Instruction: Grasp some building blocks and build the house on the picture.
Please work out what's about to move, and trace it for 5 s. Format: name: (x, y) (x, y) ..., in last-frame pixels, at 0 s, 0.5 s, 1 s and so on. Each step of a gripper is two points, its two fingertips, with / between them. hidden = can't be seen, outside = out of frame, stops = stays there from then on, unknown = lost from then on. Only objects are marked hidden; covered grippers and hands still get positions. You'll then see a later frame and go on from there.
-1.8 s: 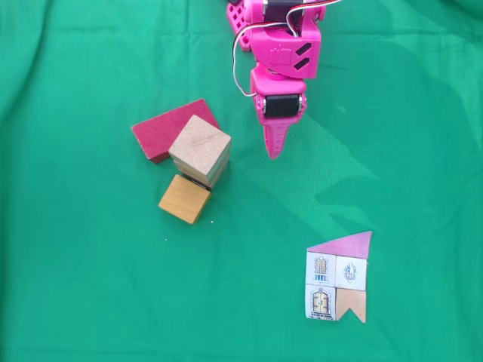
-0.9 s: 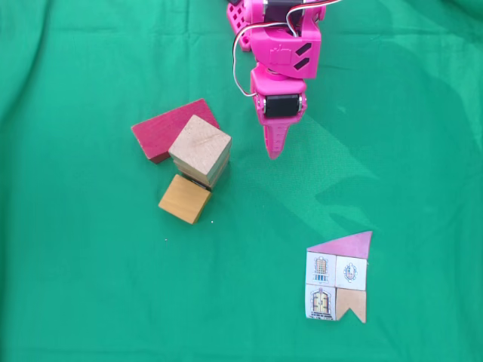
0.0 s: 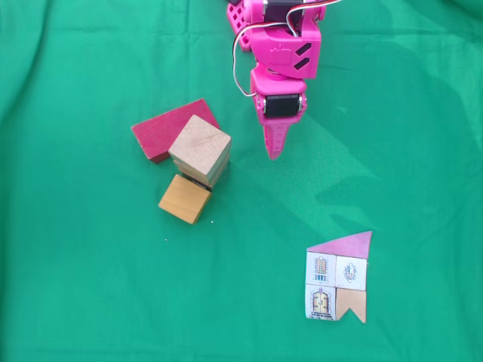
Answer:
pink robot gripper: (272, 155)/(273, 158) (279, 156)/(280, 160) (286, 154)/(292, 157) (294, 152)/(304, 154) (248, 162)/(262, 164) (214, 165)/(227, 170) (196, 156)/(208, 163) (182, 156)/(195, 162) (179, 158)/(193, 165) (183, 148)/(205, 163) (177, 147)/(211, 173)

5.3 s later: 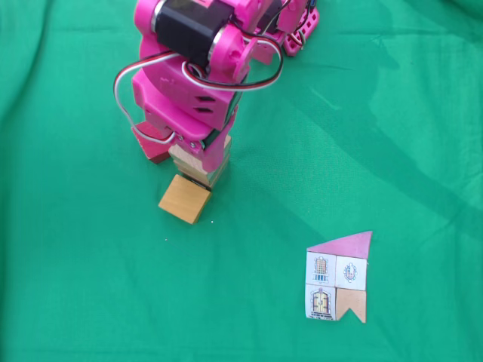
light wooden cube: (201, 149) (201, 149) (201, 149) (201, 149) (201, 149) (200, 149) (198, 149) (193, 154) (184, 168) (175, 182) (170, 192)
pink robot gripper: (174, 143)/(208, 170) (183, 126)/(219, 152) (177, 119)/(237, 151) (176, 125)/(241, 155) (176, 133)/(240, 160) (175, 137)/(232, 162) (175, 139)/(221, 163) (171, 144)/(217, 169) (161, 157)/(208, 185) (152, 171)/(199, 201) (146, 181)/(193, 212)

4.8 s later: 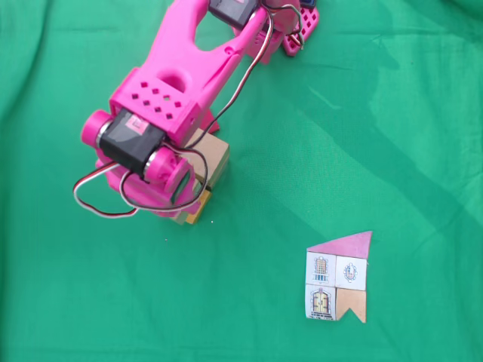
light wooden cube: (170, 191) (169, 195) (169, 199) (168, 201) (173, 200) (181, 198) stops
pink robot gripper: (146, 179)/(193, 210) (146, 183)/(192, 214) (145, 188)/(190, 217) (145, 191)/(189, 219) (151, 189)/(194, 216) (159, 186)/(203, 212) (151, 178)/(199, 208) (125, 145)/(171, 175) (133, 121)/(166, 153) (132, 119)/(155, 155) (137, 123)/(156, 161)

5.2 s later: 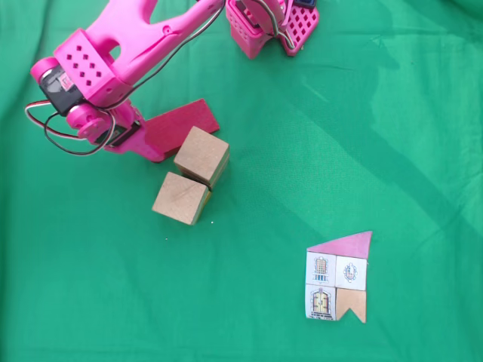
red wedge block: (174, 130) (174, 130) (174, 130) (173, 129) (166, 124) (149, 122) (131, 124) (132, 130) (163, 154) (185, 165) (187, 164)
pink robot gripper: (141, 122)/(161, 161) (151, 119)/(169, 158) (153, 120)/(170, 159) (152, 119)/(168, 159) (138, 118)/(158, 158) (113, 119)/(141, 158) (88, 120)/(125, 161) (89, 128)/(131, 168) (123, 157)/(173, 191) (147, 176)/(199, 203) (149, 179)/(199, 207)

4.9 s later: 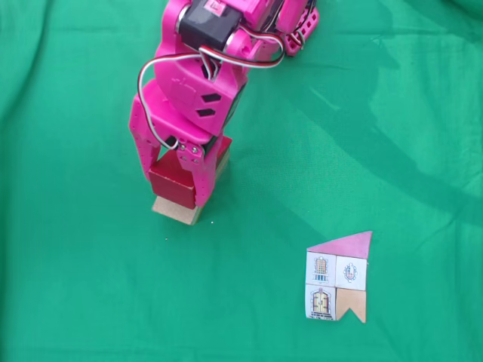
red wedge block: (187, 164) (188, 162) (181, 165) (175, 167) (174, 169) (181, 169) (184, 170) stops
pink robot gripper: (149, 179)/(199, 207) (148, 179)/(198, 207) (140, 182)/(190, 211) (133, 185)/(182, 215) (132, 188)/(181, 218) (140, 189)/(190, 218) (143, 190)/(194, 219) (148, 186)/(202, 214) (168, 153)/(222, 180) (198, 141)/(240, 161) (230, 142)/(254, 150)

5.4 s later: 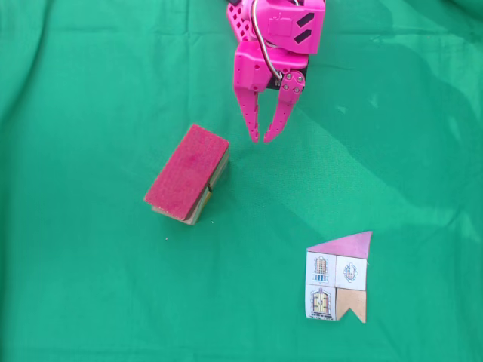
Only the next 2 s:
pink robot gripper: (255, 142)/(265, 142) (261, 140)/(268, 143) (267, 139)/(271, 143) (271, 139)/(272, 142) (272, 138)/(272, 141)

